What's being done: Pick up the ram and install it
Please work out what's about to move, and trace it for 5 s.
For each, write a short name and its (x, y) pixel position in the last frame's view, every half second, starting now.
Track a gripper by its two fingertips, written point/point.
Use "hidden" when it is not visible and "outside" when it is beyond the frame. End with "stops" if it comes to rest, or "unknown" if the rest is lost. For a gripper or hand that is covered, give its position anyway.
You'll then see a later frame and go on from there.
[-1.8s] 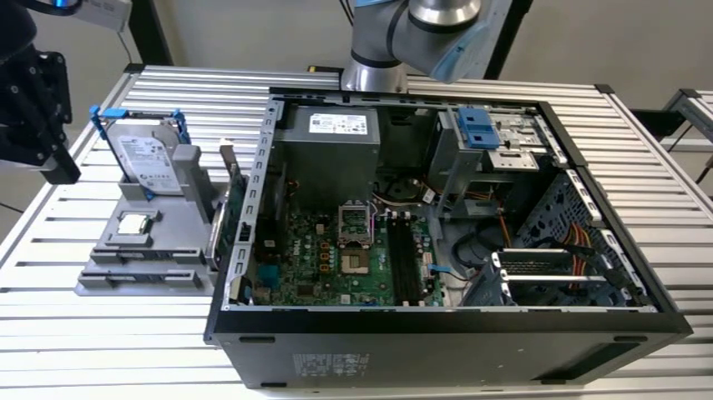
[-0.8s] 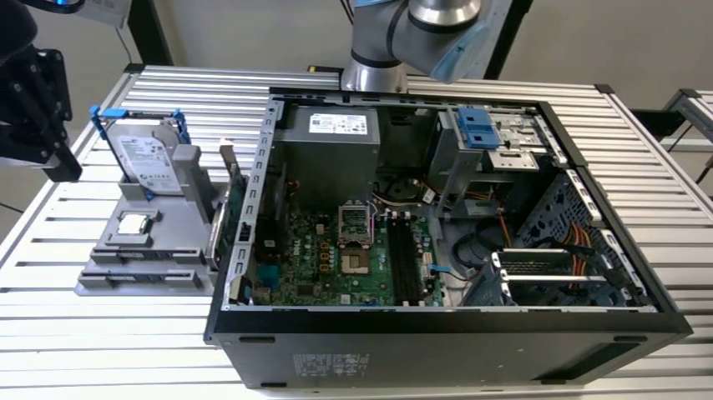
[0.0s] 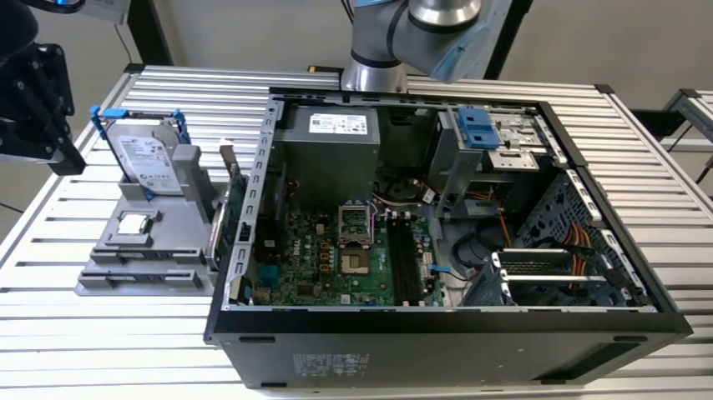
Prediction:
gripper: (73, 169)/(73, 169) (73, 169)/(73, 169) (73, 169)/(73, 169) (73, 169)/(73, 169) (73, 169)/(73, 169) (82, 127)/(48, 196) stops

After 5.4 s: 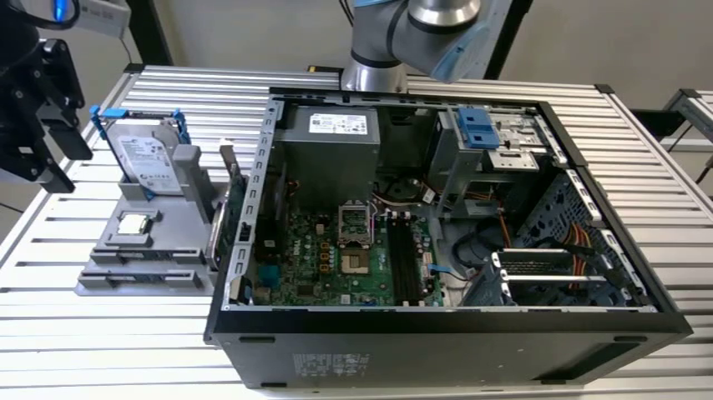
gripper: (84, 132)/(45, 200) (85, 133)/(47, 202) (87, 136)/(49, 204) (88, 138)/(51, 206) (90, 140)/(53, 208) (91, 142)/(55, 210) (92, 144)/(56, 212) (94, 146)/(58, 214) (95, 149)/(60, 216) (96, 151)/(62, 218) (98, 154)/(64, 221)

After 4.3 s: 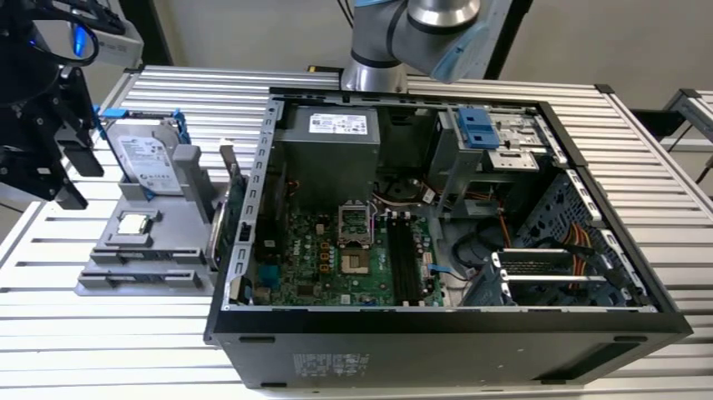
gripper: (96, 150)/(61, 217) (97, 153)/(63, 220) (99, 155)/(65, 222) (100, 158)/(67, 225) (102, 162)/(69, 229) (104, 166)/(71, 232) (106, 170)/(73, 236) (108, 173)/(75, 239) (110, 177)/(77, 242) (112, 180)/(79, 245) (113, 183)/(81, 248)

